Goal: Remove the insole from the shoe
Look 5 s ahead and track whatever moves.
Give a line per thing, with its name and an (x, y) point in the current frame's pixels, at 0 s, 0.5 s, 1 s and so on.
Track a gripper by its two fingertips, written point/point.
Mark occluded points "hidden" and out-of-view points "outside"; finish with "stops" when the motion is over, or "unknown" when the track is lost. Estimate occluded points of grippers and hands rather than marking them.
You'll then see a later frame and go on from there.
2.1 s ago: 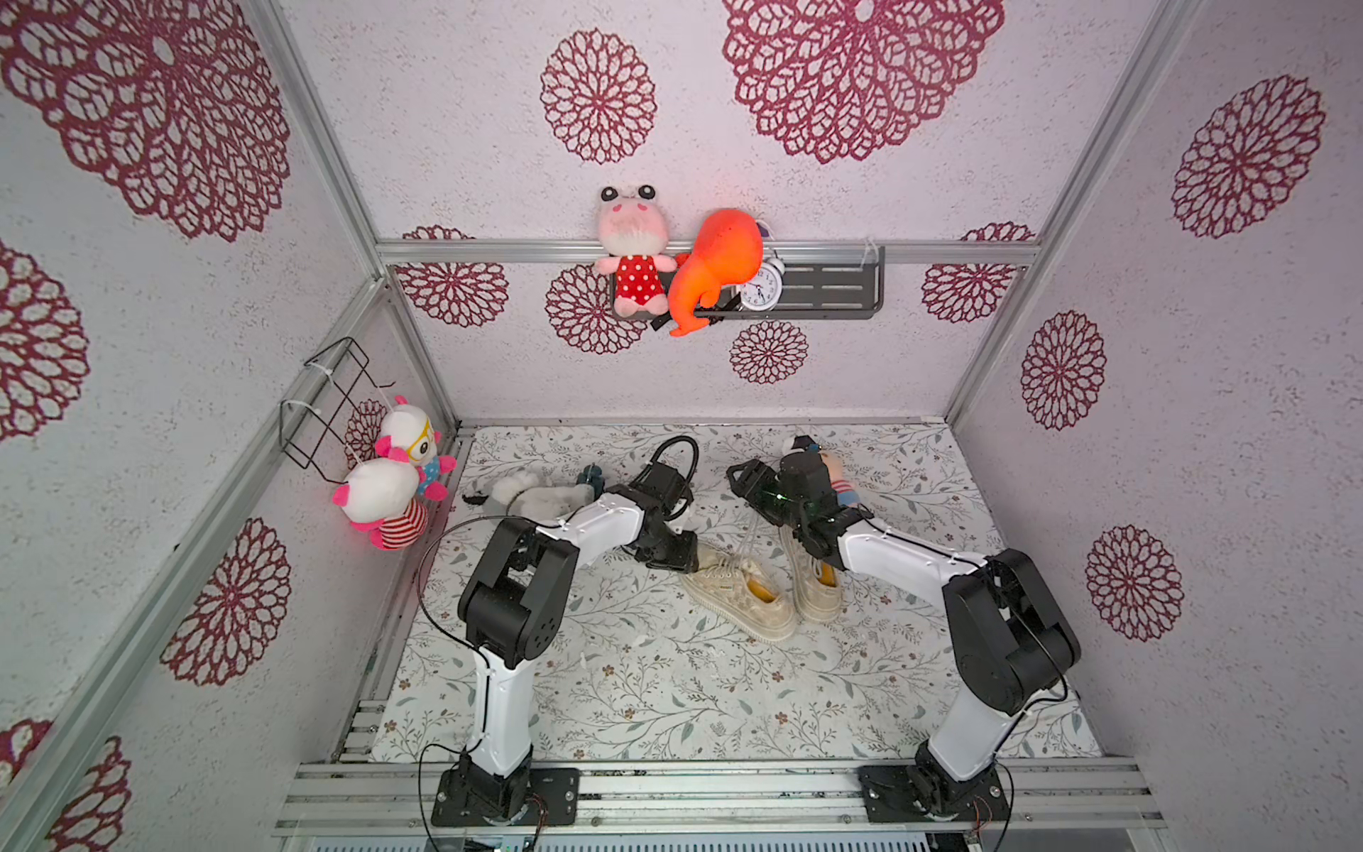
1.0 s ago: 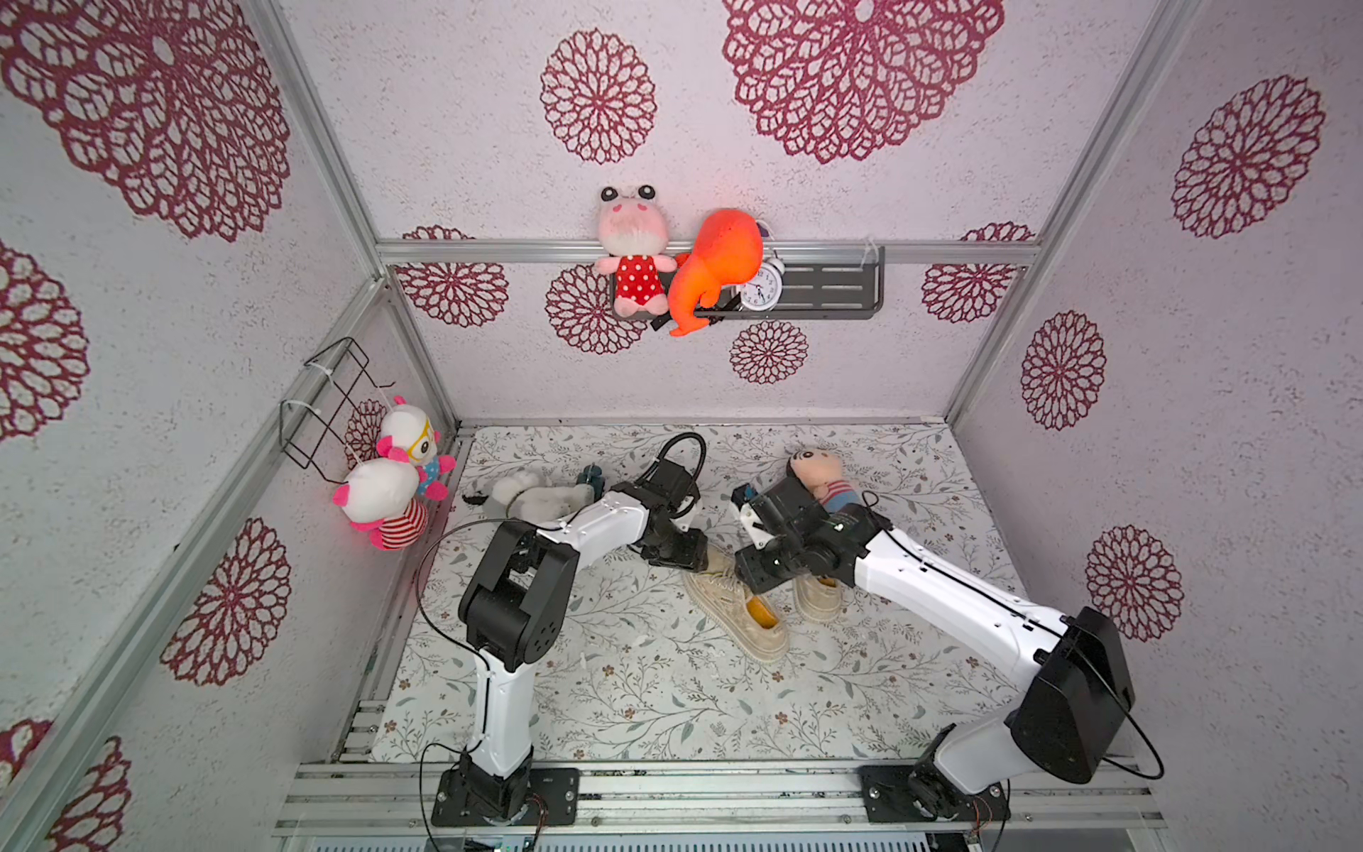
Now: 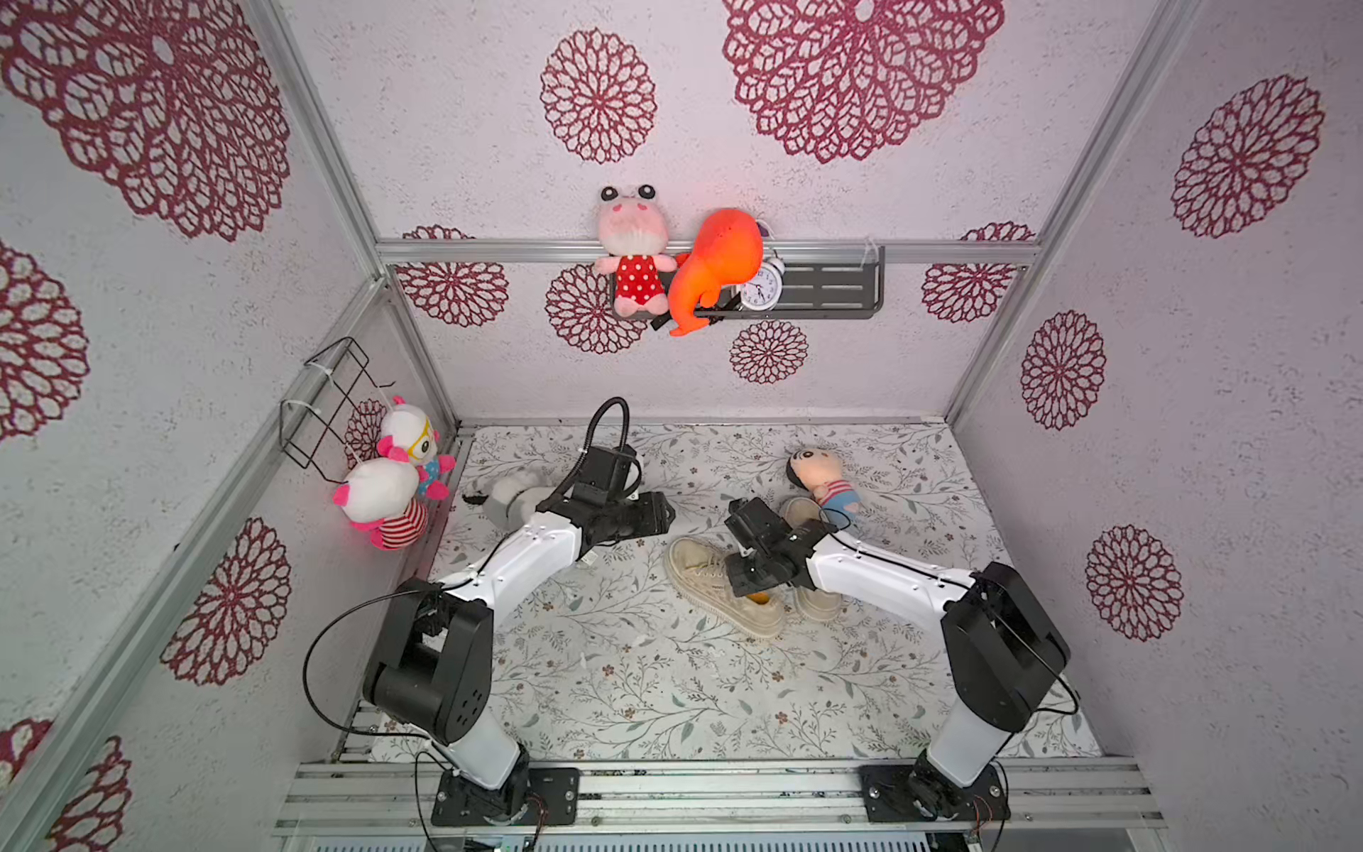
beige sneaker: (724, 586) (705, 556) (705, 556) (705, 556) (705, 556) (705, 556) (705, 556) (705, 556) (702, 552) (699, 547) (696, 531)
orange insole: (730, 588) (707, 560) (707, 560) (707, 560) (707, 560) (707, 560) (707, 560) (706, 557) (702, 552) (699, 547) (701, 539)
robot's left gripper: (646, 519)/(673, 514) (642, 531)/(667, 520) (650, 543)/(674, 534) (648, 556)/(672, 548) (648, 556)/(673, 547) (649, 556)/(673, 547) (644, 564)/(669, 557) (674, 587)/(706, 602) (680, 574)/(718, 598) (679, 567)/(711, 590) (670, 560)/(701, 583)
robot's right gripper: (742, 575)/(744, 575) (719, 550)/(721, 550) (705, 548)/(715, 548) (708, 568)/(713, 567) (699, 568)/(724, 565) (696, 572)/(720, 569) (705, 567)/(708, 567) (704, 549)/(706, 550) (700, 545)/(702, 546) stops

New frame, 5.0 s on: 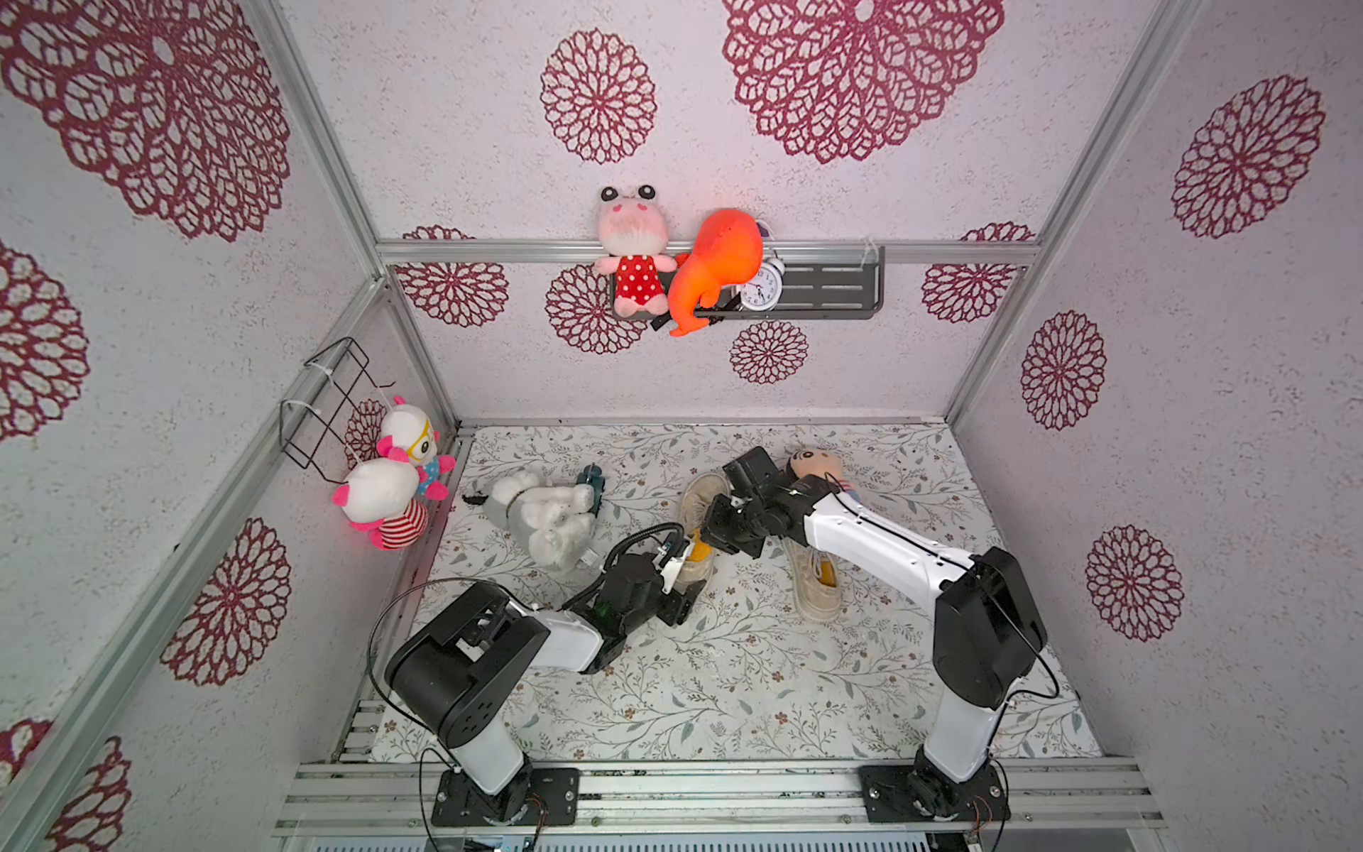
orange insole: (701, 539) (722, 534) (745, 531) (777, 535) (727, 568) (657, 617) (645, 637) (646, 640) (644, 642) (623, 654) (603, 667)
robot's left gripper: (670, 560)/(701, 582) (656, 565)/(685, 584) (664, 554)/(690, 569) (701, 557)/(730, 578) (627, 502)/(668, 507) (533, 540)/(572, 511) (560, 569)/(595, 545) (614, 618)/(656, 610) (638, 638)/(664, 637) (615, 662)/(630, 664) (595, 665)/(613, 670)
robot's right gripper: (704, 536)/(706, 537) (711, 531)/(713, 532) (753, 524)/(755, 524) (790, 530)/(792, 531) (734, 550)/(737, 550) (648, 635)/(651, 634) (645, 624)/(669, 613) (739, 588)/(763, 583) (774, 604)/(797, 602) stops

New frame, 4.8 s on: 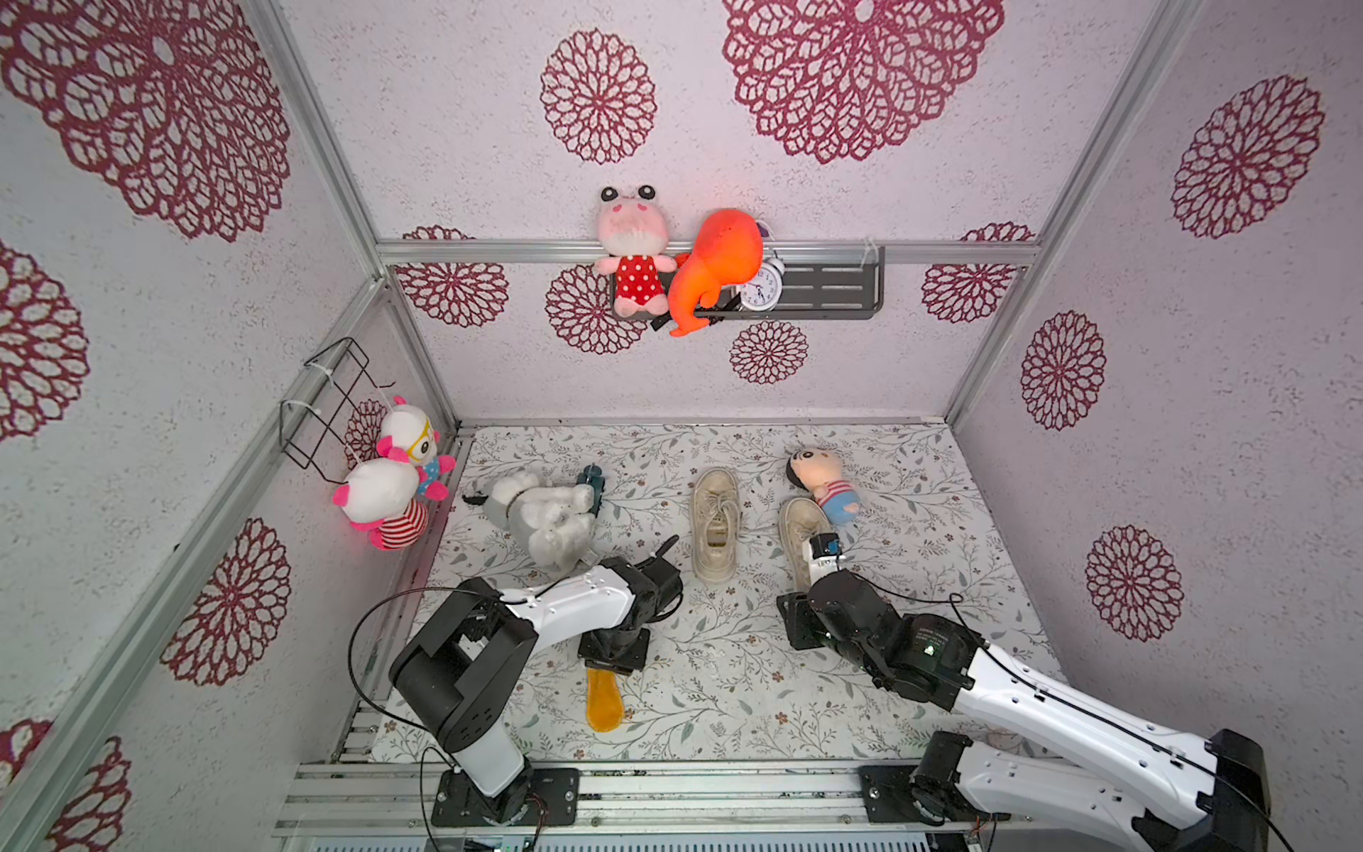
beige sneaker: (811, 560) (811, 560) (811, 560) (805, 562) (795, 566) (781, 603) (786, 607) stops
robot's left gripper: (598, 667)/(615, 670) (607, 630)/(645, 642) (656, 525)/(697, 528) (681, 512)/(720, 514) (677, 509)/(714, 511) (712, 534)/(745, 548) (769, 564)/(800, 595) (776, 573)/(808, 591) (750, 571)/(784, 578) (728, 545)/(765, 551) (727, 541)/(763, 546)
robot's right gripper: (778, 601)/(801, 599) (793, 583)/(818, 582) (837, 562)/(853, 561) (827, 573)/(841, 572) (824, 571)/(826, 570) (814, 617)/(816, 616) (827, 560)/(846, 562) (850, 601)/(867, 609) (818, 623)/(827, 625) (797, 623)/(807, 621) (795, 623)/(805, 621)

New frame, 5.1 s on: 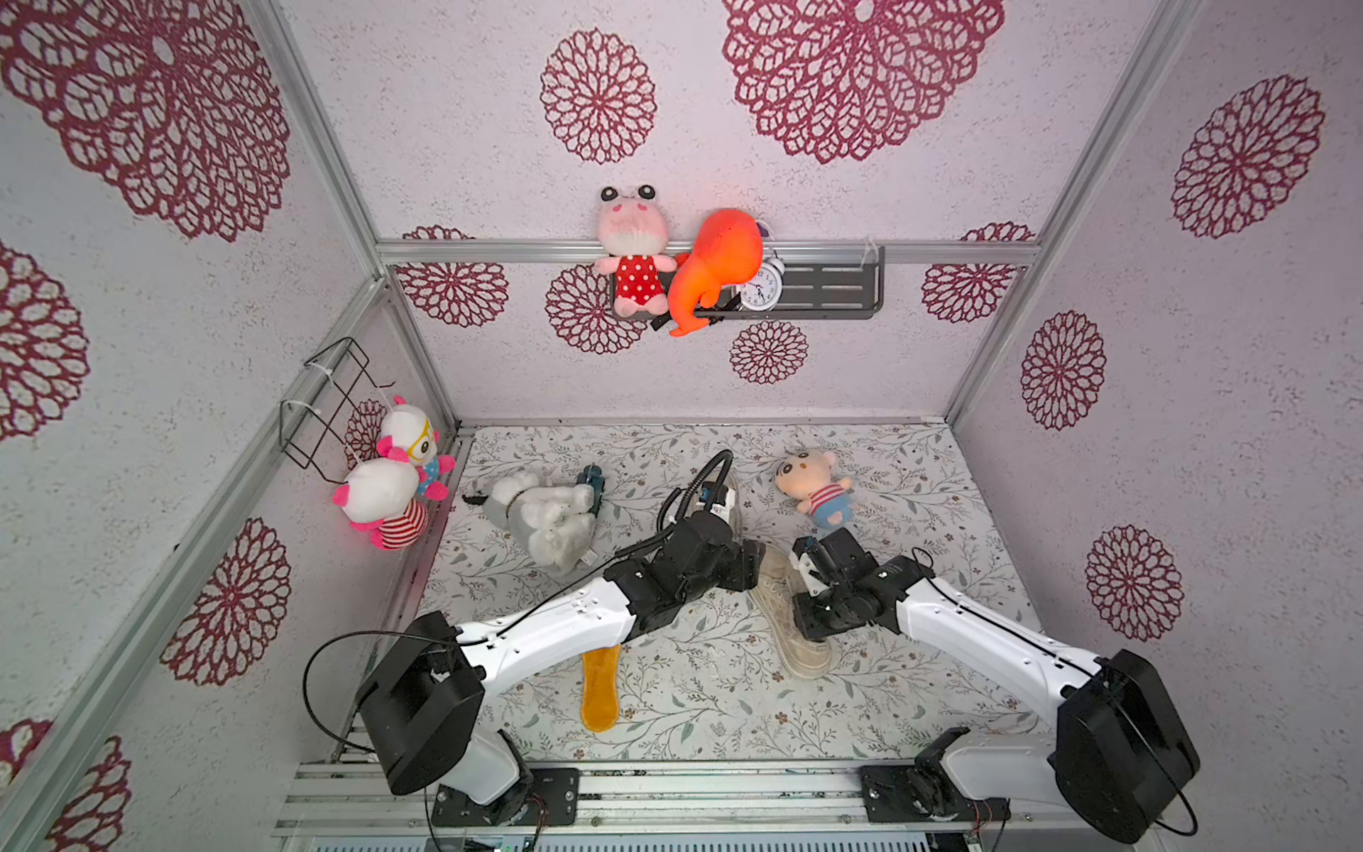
robot's left gripper: (725, 542)/(762, 546) (723, 542)/(759, 550) (744, 577)/(777, 593) (760, 590)/(786, 607) (778, 594)/(793, 605) stops
robot's right gripper: (796, 623)/(804, 621) (801, 608)/(803, 607) (795, 607)/(796, 607) (802, 607)/(804, 607) (805, 600)/(807, 600) (813, 587)/(819, 587) (824, 573)/(840, 572) (834, 603)/(853, 609) (818, 626)/(834, 631) (832, 604)/(847, 603) (814, 620)/(826, 621)

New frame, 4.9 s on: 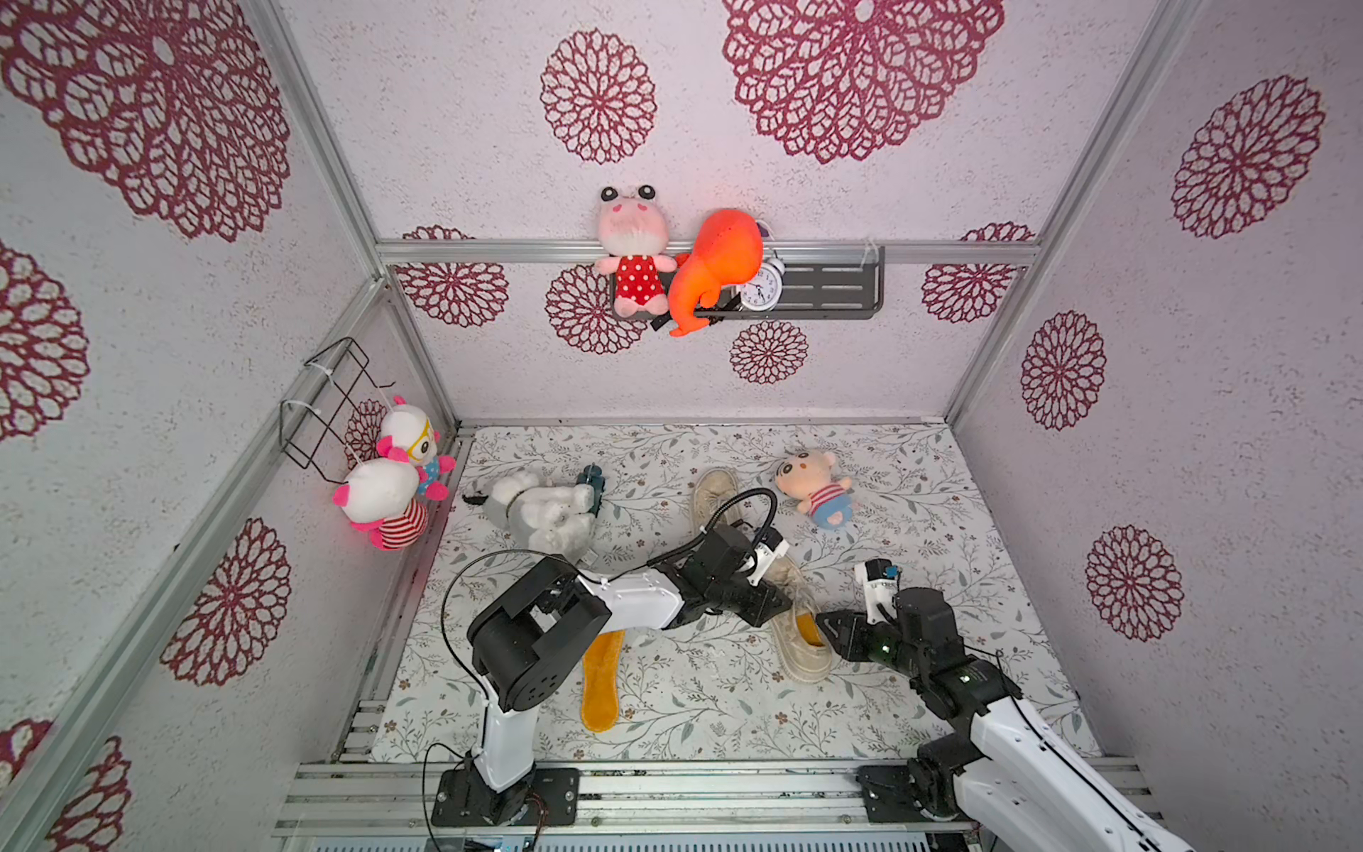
robot's left gripper: (784, 602)/(791, 606) (784, 605)/(791, 609) (784, 605)/(791, 609) (784, 604)/(792, 609) (778, 598)/(800, 614) (771, 603)/(793, 620) (762, 614)/(783, 631) (753, 613)/(776, 630) (717, 594)/(743, 607) (663, 569)/(693, 572) (692, 561)/(722, 564)
robot's right gripper: (816, 619)/(828, 620) (810, 611)/(819, 611) (804, 607)/(816, 607) (804, 602)/(806, 602) (807, 584)/(808, 584) (811, 551)/(812, 551) (807, 536)/(808, 536) (807, 517)/(808, 517) (768, 561)/(770, 561) (757, 599)/(773, 594) (817, 606)/(838, 609)

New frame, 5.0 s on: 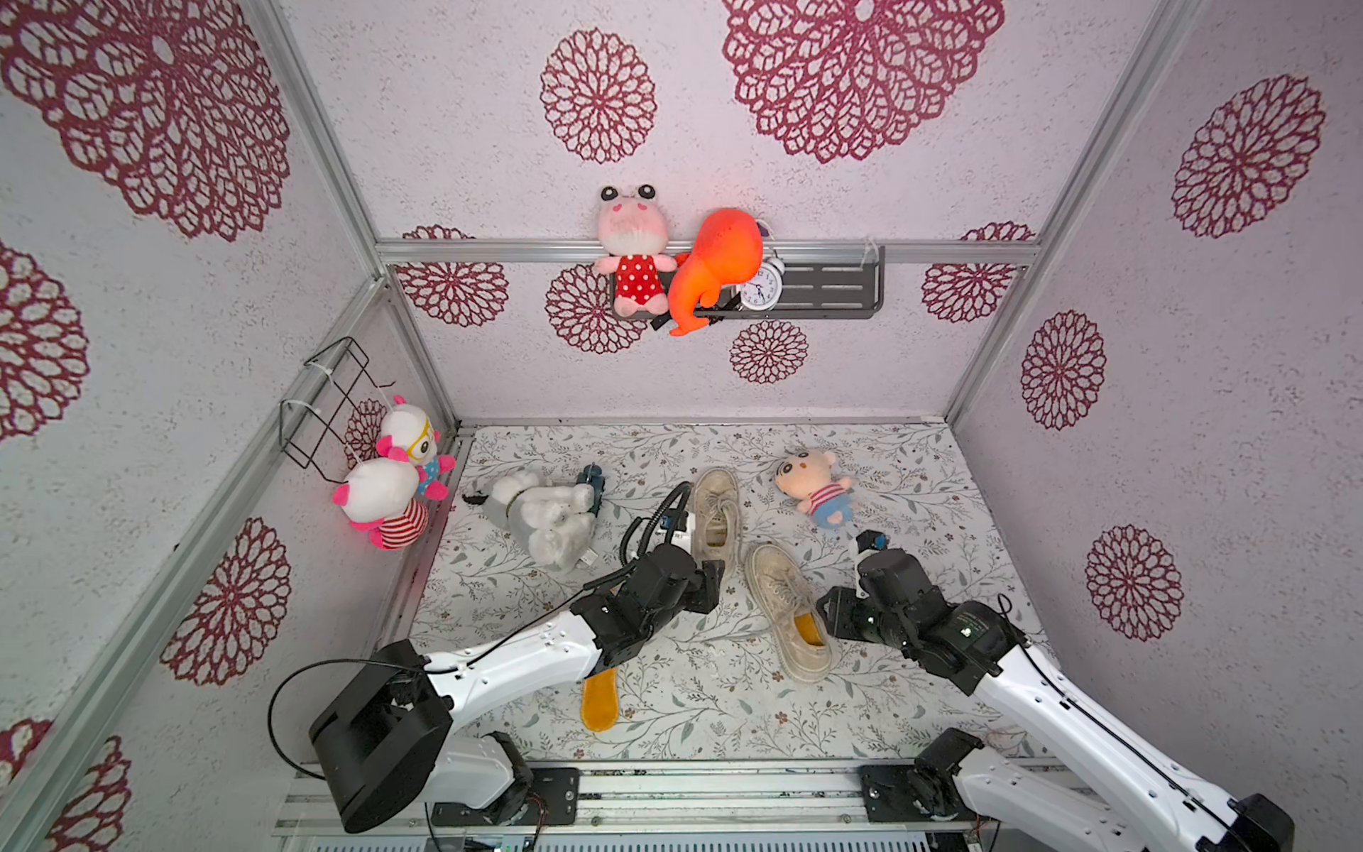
robot's left gripper: (692, 561)/(722, 564) (694, 566)/(724, 569) (694, 565)/(725, 569) (748, 544)/(776, 547) (751, 577)/(775, 580) (727, 560)/(755, 562) (655, 555)/(684, 549) (676, 549)/(709, 545) (697, 547)/(729, 544) (709, 545)/(741, 542) (740, 539)/(774, 538)
robot's right gripper: (817, 606)/(838, 609) (806, 612)/(824, 617) (811, 606)/(813, 607) (817, 578)/(818, 578) (827, 543)/(829, 543) (802, 555)/(804, 555) (753, 575)/(766, 575) (798, 573)/(817, 581) (788, 606)/(809, 619) (779, 591)/(797, 614) (804, 568)/(814, 593)

